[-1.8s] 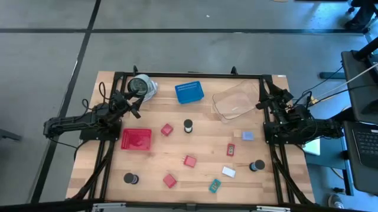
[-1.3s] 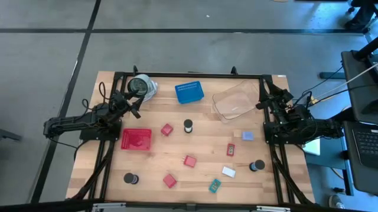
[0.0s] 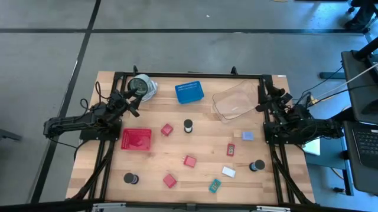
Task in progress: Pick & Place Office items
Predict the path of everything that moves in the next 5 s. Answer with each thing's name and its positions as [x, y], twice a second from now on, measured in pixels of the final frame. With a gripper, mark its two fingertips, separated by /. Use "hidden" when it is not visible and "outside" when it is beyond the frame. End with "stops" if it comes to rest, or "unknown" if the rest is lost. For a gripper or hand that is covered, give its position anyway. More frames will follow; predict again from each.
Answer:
robot's right gripper: [257, 86]/[263, 82] [248, 92]/[253, 87] [238, 127]/[242, 122] [242, 139]/[248, 130] [245, 139]/[247, 129] [246, 140]/[247, 129] [247, 139]/[248, 131] [250, 141]/[249, 133] [234, 119]/[237, 110] [234, 101]/[240, 96] [232, 107]/[237, 102]

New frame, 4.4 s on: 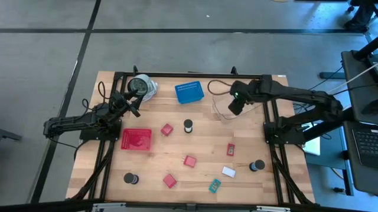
robot's left gripper: [139, 90]/[144, 95] [139, 90]/[144, 95] [138, 90]/[144, 95] [138, 90]/[144, 95] [138, 90]/[144, 95] [144, 95]/[147, 101] [147, 103]/[148, 111] [149, 106]/[149, 114] [150, 109]/[150, 117] stops
robot's right gripper: [236, 101]/[242, 95] [232, 106]/[238, 101] [231, 109]/[237, 104] [228, 108]/[235, 102] [224, 111]/[230, 104] [215, 145]/[215, 134] [194, 156]/[195, 142] [190, 167]/[190, 153] [187, 168]/[189, 155] [186, 169]/[188, 156] [186, 168]/[188, 160]

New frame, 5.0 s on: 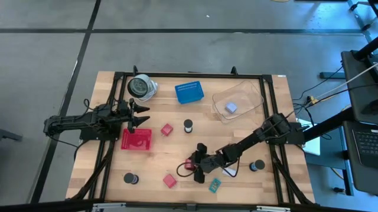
red plug adapter: [190, 164] [201, 143] [235, 107] hidden hidden hidden hidden [238, 103] hidden [237, 102] [237, 102]
robot's left gripper: [150, 109]/[150, 117] [150, 109]/[150, 117] [150, 109]/[150, 117] [150, 109]/[150, 117] [150, 109]/[150, 117] [150, 109]/[150, 117] [150, 109]/[150, 117] [150, 110]/[150, 117] [150, 113]/[148, 121] [159, 122]/[158, 131] [166, 156]/[161, 165]
robot's right gripper: [186, 168]/[188, 160] [197, 144]/[201, 136] [232, 108]/[240, 105] [242, 108]/[250, 107] [241, 105]/[248, 104] [239, 99]/[246, 99] [237, 98]/[246, 98] [233, 99]/[242, 98] [216, 98]/[223, 93] [211, 118]/[217, 110] [209, 131]/[215, 121]

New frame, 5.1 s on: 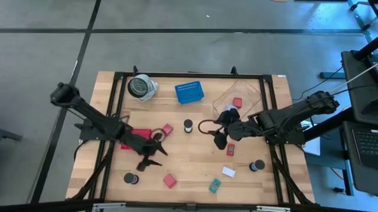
red plug adapter: [167, 130] hidden hidden hidden hidden [176, 139] [179, 144] [180, 146] stops
robot's left gripper: [168, 155]/[163, 165] [166, 129]/[171, 139] [165, 123]/[171, 132] [164, 127]/[169, 135] [168, 130]/[171, 137] [179, 139]/[178, 147] [181, 144]/[178, 151] [182, 145]/[178, 153] [183, 142]/[179, 150] stops
robot's right gripper: [209, 132]/[214, 123] [207, 135]/[213, 126] [208, 135]/[213, 126] [208, 135]/[213, 125] [207, 135]/[212, 125] [192, 144]/[191, 131] [186, 147]/[185, 134] [185, 152]/[182, 138] [185, 152]/[181, 139] [184, 151]/[180, 139] [184, 150]/[181, 143]

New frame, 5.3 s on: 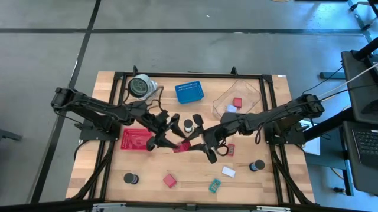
red plug adapter: [182, 147] [201, 129] [212, 118] hidden [238, 100] stops
robot's left gripper: [186, 138]/[179, 147] [182, 129]/[174, 139] [179, 122]/[175, 132] [180, 122]/[176, 131] [179, 125]/[174, 134] [178, 126]/[174, 136] [171, 144]/[168, 153] [170, 156]/[164, 167] [168, 168]/[161, 179] [173, 181]/[163, 190] [174, 178]/[165, 186]
robot's right gripper: [184, 151]/[181, 144] [186, 143]/[185, 137] [228, 106]/[232, 103] [234, 97]/[239, 95] [235, 99]/[239, 96] [233, 99]/[241, 94] [218, 110]/[223, 103] [207, 135]/[211, 126] [198, 147]/[203, 136] [197, 145]/[204, 136] [197, 144]/[204, 135]

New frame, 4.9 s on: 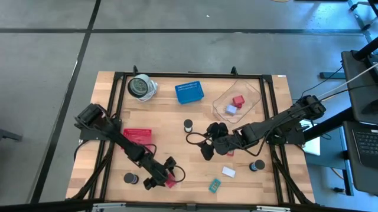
red plug adapter: [169, 181] [168, 183] [174, 170] [178, 154] [184, 151] [189, 148] [189, 148] [190, 149] [223, 107] hidden hidden
robot's left gripper: [174, 177]/[165, 186] [172, 180]/[166, 186] [177, 165]/[173, 173] [180, 150]/[176, 158] [189, 146]/[185, 154] [191, 143]/[187, 150] [191, 143]/[186, 151] [194, 130]/[189, 141] [186, 114]/[183, 125] [185, 122]/[181, 133] [184, 125]/[180, 136]
robot's right gripper: [197, 144]/[204, 135] [197, 144]/[204, 135] [196, 147]/[202, 137] [192, 153]/[191, 139] [191, 158]/[188, 145] [190, 158]/[187, 146] [189, 152]/[187, 147] [191, 150]/[190, 144] [221, 108]/[224, 104] [233, 106]/[237, 103] [231, 106]/[235, 103]

